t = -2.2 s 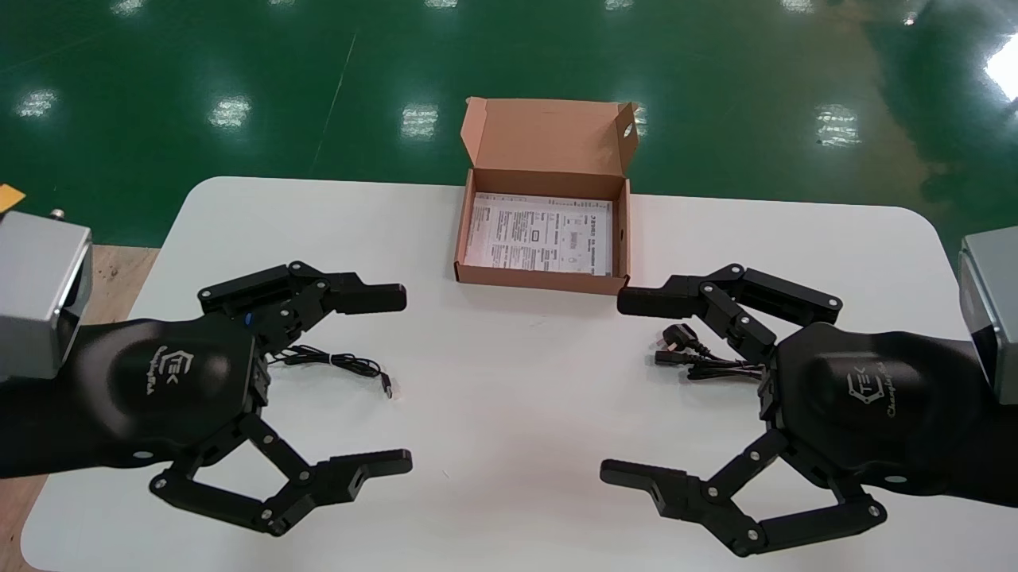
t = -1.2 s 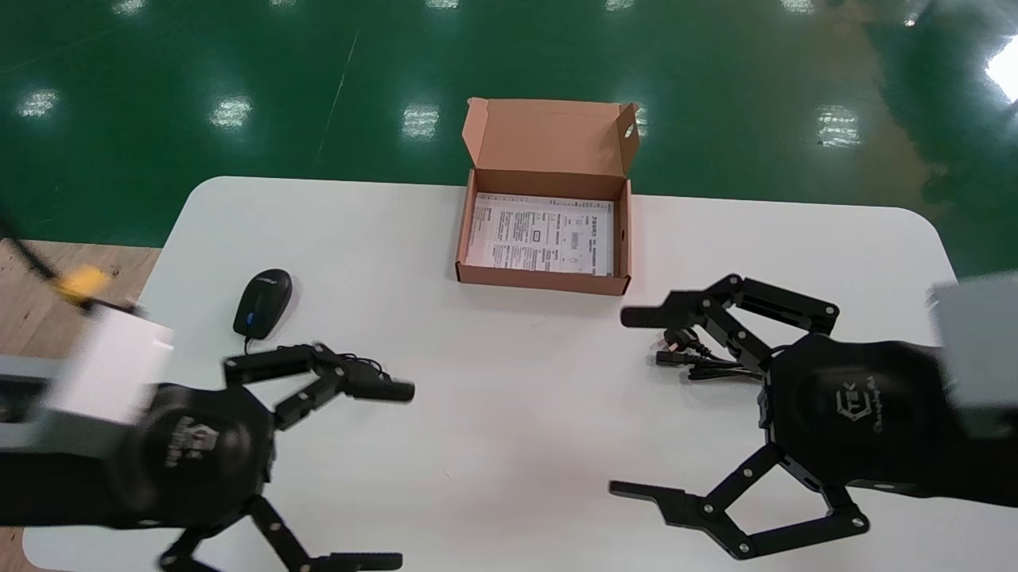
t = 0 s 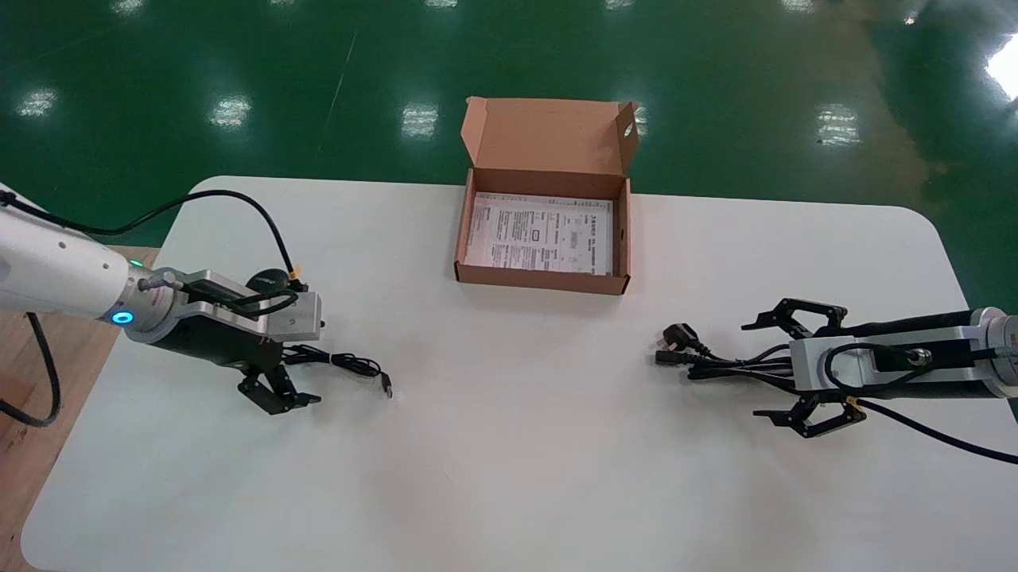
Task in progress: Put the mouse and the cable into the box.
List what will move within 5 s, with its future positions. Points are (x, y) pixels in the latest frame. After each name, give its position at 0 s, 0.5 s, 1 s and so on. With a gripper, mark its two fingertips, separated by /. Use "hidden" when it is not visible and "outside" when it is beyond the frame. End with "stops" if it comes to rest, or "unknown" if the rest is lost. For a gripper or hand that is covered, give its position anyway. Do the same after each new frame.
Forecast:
black wired mouse: (262, 304) (262, 304) (262, 304) (270, 293) (310, 239) (350, 186) (344, 27) (412, 45) (395, 96) (506, 179) (536, 228)
black bundled power cable: (735, 361) (735, 361) (735, 361) (730, 348) (705, 284) (681, 219) (553, 194) (539, 221) (544, 233) (549, 245) (549, 246)
robot's left gripper: (312, 395)/(320, 336) (310, 391)/(316, 333) (313, 388)/(319, 338) (319, 378)/(322, 348) (325, 347)/(325, 338) (345, 94)/(343, 88) outside outside outside (554, 91)/(553, 86) (540, 158)/(537, 155)
robot's right gripper: (767, 395)/(757, 329) (771, 394)/(763, 331) (767, 387)/(760, 335) (760, 373)/(757, 347) (757, 353)/(756, 345) (690, 232)/(690, 227) (583, 197)/(582, 192) (559, 215)/(558, 211) (566, 206)/(566, 198) (713, 127)/(722, 94) (852, 122)/(882, 50)

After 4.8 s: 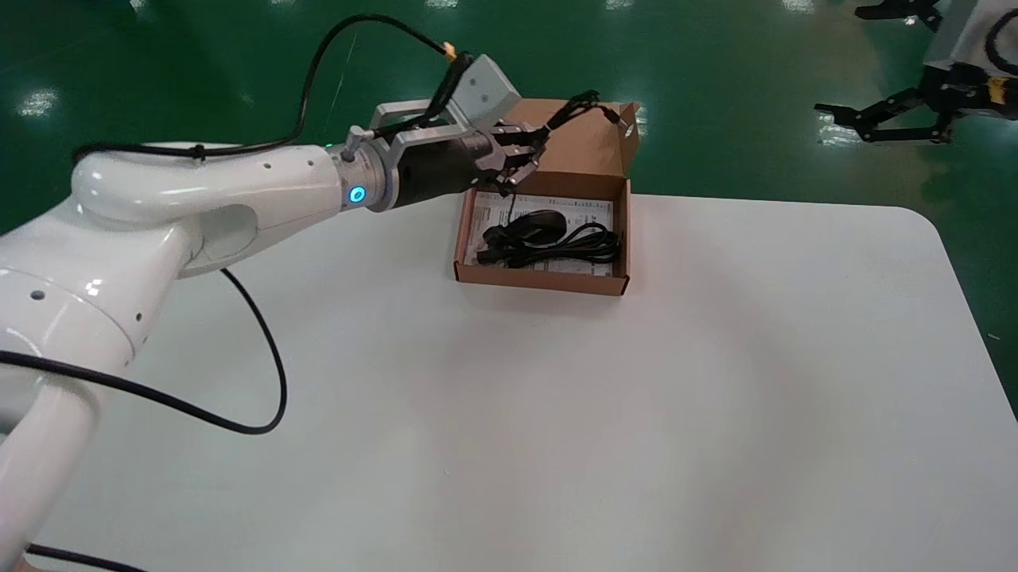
robot's left gripper: (550, 137)/(548, 133) (543, 176)/(540, 174) (547, 182)/(536, 177) (547, 191)/(519, 177) (520, 210)/(483, 177) (472, 269)/(442, 204) (409, 417)/(400, 298) (384, 487)/(386, 345) (390, 468)/(389, 332) stops
robot's right gripper: (819, 108)/(842, 50) (864, 151)/(897, 70) (852, 172)/(885, 89) (794, 179)/(830, 98) (731, 209)/(768, 127) (676, 275)/(706, 184) (632, 407)/(646, 288) (622, 463)/(629, 327) (626, 448)/(635, 317) stops

